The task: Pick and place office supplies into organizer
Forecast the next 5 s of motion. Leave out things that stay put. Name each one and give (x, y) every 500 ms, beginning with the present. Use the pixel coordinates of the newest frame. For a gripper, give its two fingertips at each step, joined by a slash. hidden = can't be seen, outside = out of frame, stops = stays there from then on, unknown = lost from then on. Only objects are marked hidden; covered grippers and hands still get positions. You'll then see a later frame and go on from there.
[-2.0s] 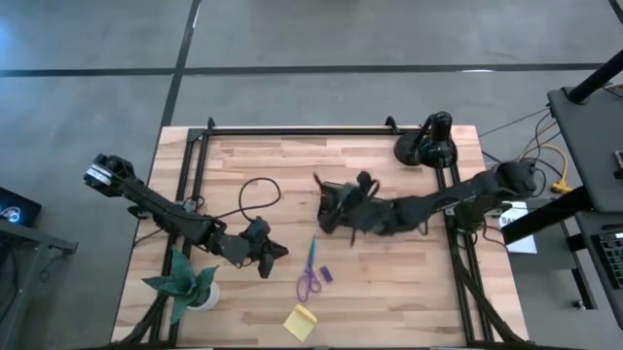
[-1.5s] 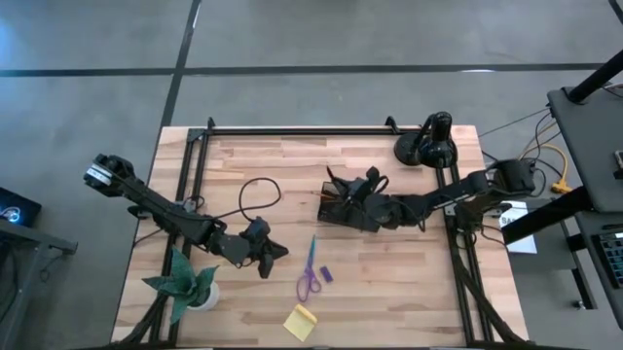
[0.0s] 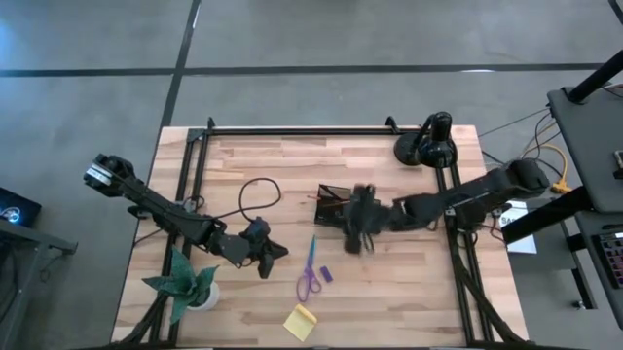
purple eraser: (326, 274) hidden hidden hidden hidden hidden hidden hidden hidden hidden (337, 217)
robot's right gripper: (330, 222)/(332, 212) (329, 264)/(334, 256) (324, 275)/(329, 267) (321, 273)/(328, 267) (324, 275)/(331, 269) (325, 275)/(329, 269) (326, 268)/(327, 266) (336, 202)/(337, 201) (337, 195)/(337, 195) (326, 250)/(326, 246) (319, 248)/(316, 239)

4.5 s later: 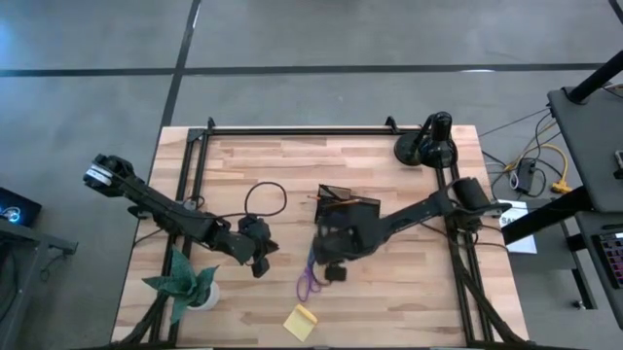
purple-handled scissors: (309, 272) (309, 272) (309, 272) (308, 271) (308, 264) (308, 262) (308, 262) hidden hidden (297, 207) (327, 178)
robot's left gripper: (278, 247)/(278, 248) (278, 247)/(279, 248) (280, 244)/(281, 246) (280, 244)/(281, 245) (280, 244)/(281, 245) (280, 244)/(281, 245) (280, 244)/(281, 245) (280, 243)/(281, 244) (280, 243)/(281, 244) (272, 222)/(273, 223) (263, 207)/(263, 209)
robot's right gripper: (326, 250)/(326, 246) (319, 248)/(316, 239) (314, 260)/(307, 254) (314, 268)/(306, 262) (314, 264)/(307, 257) (317, 283)/(309, 278) (310, 279)/(303, 274) (308, 276)/(303, 272) (301, 271)/(300, 269) (282, 222)/(283, 219) (327, 161)/(330, 159)

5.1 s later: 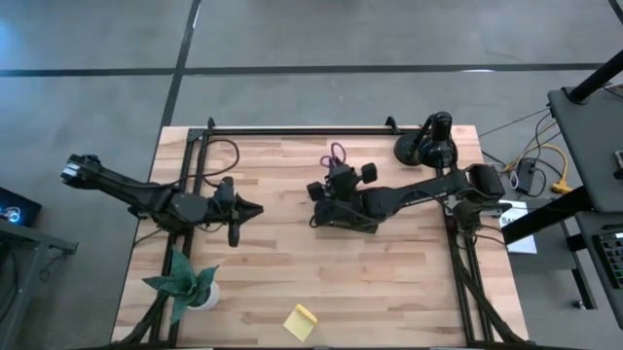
purple-handled scissors: (335, 171) (333, 178) (326, 189) (321, 197) stops
yellow sticky note pad: (300, 323) (300, 323) (300, 323) (300, 323) (300, 323) (299, 324) (297, 328) (295, 332) (303, 319) (314, 299) (345, 252)
robot's left gripper: (263, 208)/(263, 209) (269, 213)/(269, 215) (272, 216)/(272, 218) (271, 215)/(271, 216) (272, 240)/(273, 242) (288, 275)/(288, 276) (274, 310)/(274, 312) (269, 316)/(269, 317) (270, 315)/(269, 317) (271, 314)/(270, 316) (278, 305)/(277, 307)
robot's right gripper: (332, 160)/(335, 159) (330, 166)/(333, 165) (319, 184)/(324, 181) (310, 202)/(319, 192) (319, 261)/(323, 247) (319, 305)/(322, 290) (299, 321)/(305, 306) (299, 327)/(307, 313) (307, 318)/(312, 310) (320, 286)/(320, 286) (353, 249)/(353, 249)

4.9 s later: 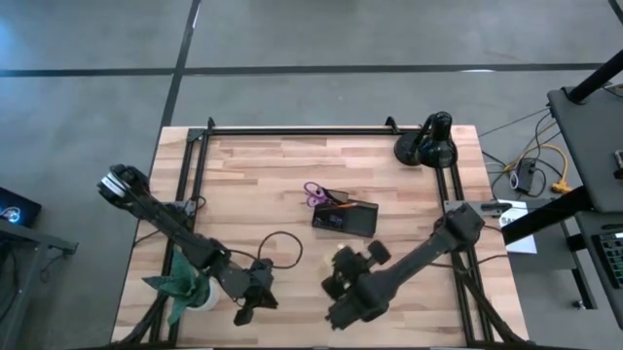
yellow sticky note pad: (337, 260) (378, 224) (369, 214) hidden hidden hidden (362, 220) stops
robot's left gripper: (276, 308)/(276, 310) (287, 287)/(286, 288) (291, 261)/(291, 263) (289, 246)/(289, 248) (286, 242)/(286, 244) (269, 232)/(269, 234) (248, 226)/(249, 228) (250, 227)/(249, 229) (245, 250)/(244, 251) (240, 227)/(238, 228) (237, 195)/(236, 197)
robot's right gripper: (346, 255)/(346, 255) (391, 223)/(391, 223) (381, 213)/(381, 213) (371, 215)/(371, 215) (364, 219)/(370, 219) (330, 238)/(338, 231) (317, 245)/(324, 238) (307, 255)/(313, 246) (326, 234)/(330, 227) (374, 218)/(372, 210) (411, 210)/(406, 202)

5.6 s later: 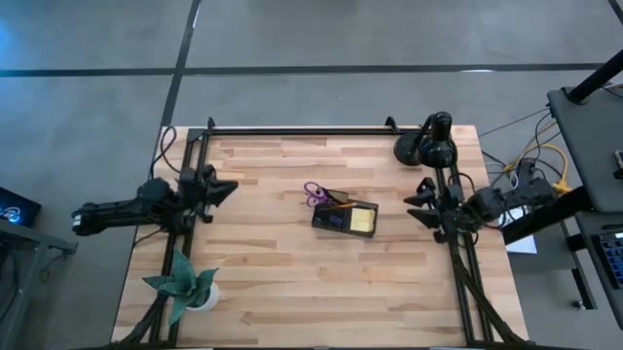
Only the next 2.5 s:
robot's left gripper: (242, 189)/(242, 190) (239, 173)/(240, 173) (243, 177)/(244, 178) (245, 179)/(246, 180) stops
robot's right gripper: (406, 211)/(403, 202) (396, 211)/(395, 204) stops

